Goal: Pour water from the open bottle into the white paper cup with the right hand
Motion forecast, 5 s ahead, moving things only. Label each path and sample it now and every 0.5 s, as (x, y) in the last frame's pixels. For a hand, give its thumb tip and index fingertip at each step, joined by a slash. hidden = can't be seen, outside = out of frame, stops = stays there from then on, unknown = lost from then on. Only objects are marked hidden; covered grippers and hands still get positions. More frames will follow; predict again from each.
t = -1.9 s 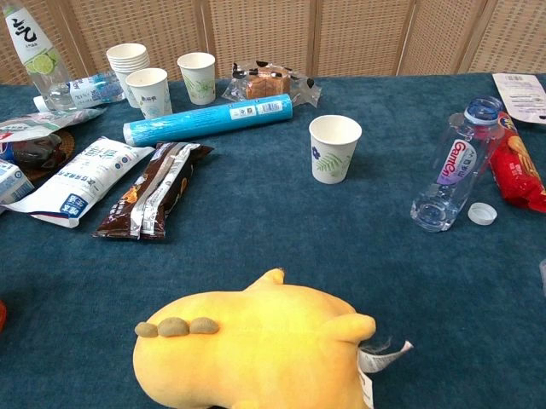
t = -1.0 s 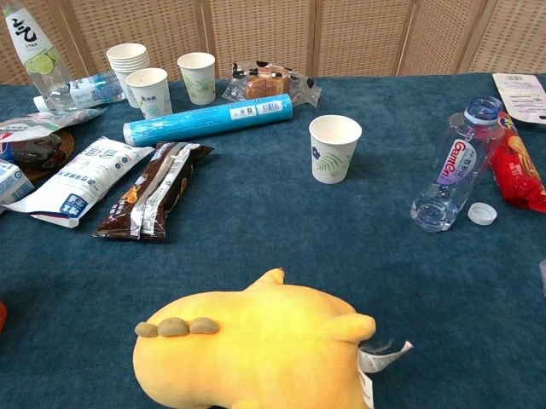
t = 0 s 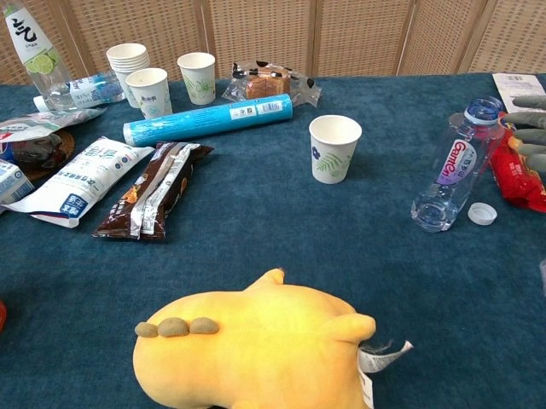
clear Ganten water bottle: (456, 166) (456, 166) (456, 166) (456, 166) (459, 171) (467, 156) (444, 132) (417, 134) (402, 138) (406, 146) (414, 148)
five-fingered robot hand: (527, 162)/(514, 101) (478, 173)/(478, 116) (450, 179)/(444, 122) (430, 178)/(422, 144) (422, 177)/(420, 161) (424, 161)/(427, 149) (402, 147)/(405, 135) (378, 151)/(381, 138) (366, 158)/(368, 144) (372, 169)/(373, 153) (384, 173)/(382, 157)

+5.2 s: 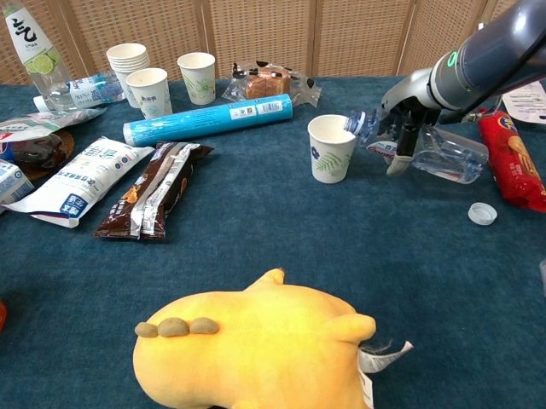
clear Ganten water bottle: (418, 147) (427, 131) (429, 113) (425, 105) (421, 104) (422, 102) (425, 101) (418, 104) (411, 91) (414, 50) (413, 25)
five-fingered robot hand: (389, 173)/(386, 157) (397, 160)/(396, 143) (404, 146)/(401, 130) (403, 142)/(399, 124) (400, 143)/(396, 124) (405, 141)/(399, 123) (409, 141)/(402, 123) (397, 141)/(394, 122) (378, 123)/(379, 105) (372, 67)/(378, 53) (364, 27)/(373, 16)

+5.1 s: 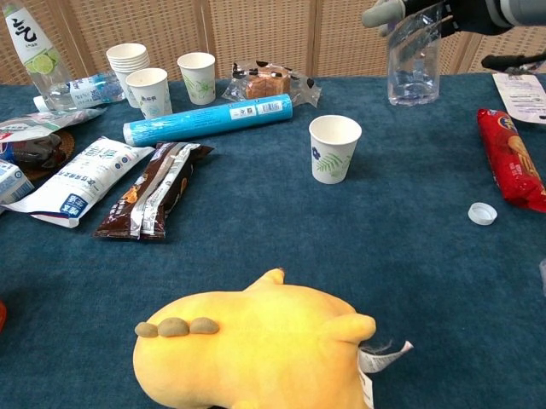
clear Ganten water bottle: (413, 21) (406, 53) (404, 78) (399, 94) (398, 101) (396, 105) (393, 109) stops
five-fingered robot hand: (363, 20)/(372, 10) (359, 55)/(368, 43) (359, 81)/(368, 70) (357, 95)/(365, 84) (359, 100)/(366, 89) (362, 101)/(367, 87) (364, 101)/(366, 83) (363, 85)/(371, 57) (364, 48)/(374, 20) (418, 19)/(429, 1) (490, 6)/(503, 0)

